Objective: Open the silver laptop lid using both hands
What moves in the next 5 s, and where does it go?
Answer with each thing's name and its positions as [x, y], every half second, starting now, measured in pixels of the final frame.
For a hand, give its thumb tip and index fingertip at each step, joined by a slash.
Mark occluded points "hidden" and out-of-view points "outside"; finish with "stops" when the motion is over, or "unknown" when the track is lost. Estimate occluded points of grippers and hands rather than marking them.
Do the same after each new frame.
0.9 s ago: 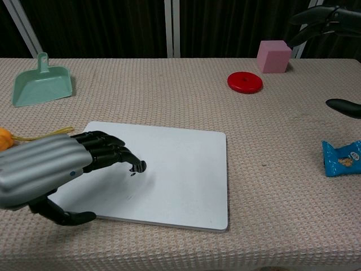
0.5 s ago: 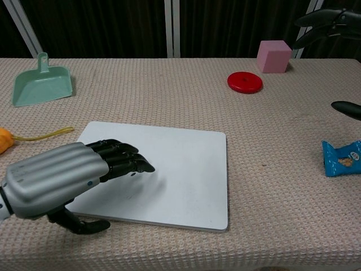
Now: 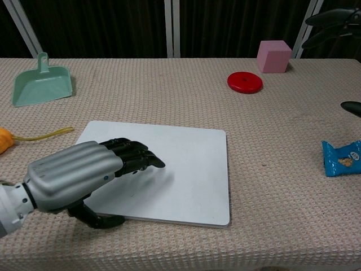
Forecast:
silver laptop: [146, 173] [146, 167] [150, 154] [154, 138] [155, 134] [150, 137] [152, 123] [156, 107] [158, 98] stops
left robot hand: [124, 219]/[164, 165] [125, 210]/[162, 161] [126, 169]/[153, 129] [128, 135]/[149, 88] [130, 126]/[148, 78] [129, 116]/[148, 71] [133, 82]/[153, 42] [140, 41]/[155, 11] [140, 18]/[153, 1] [143, 10]/[157, 0] [112, 3]/[124, 0]
right robot hand: [342, 105]/[303, 46] [341, 108]/[303, 49] [333, 138]/[289, 79] [315, 199]/[264, 144] [282, 203]/[234, 153] [239, 205]/[193, 161] [216, 207]/[172, 166] [203, 207]/[160, 168] [198, 209]/[156, 172] [197, 210]/[155, 172] [218, 189]/[175, 145]

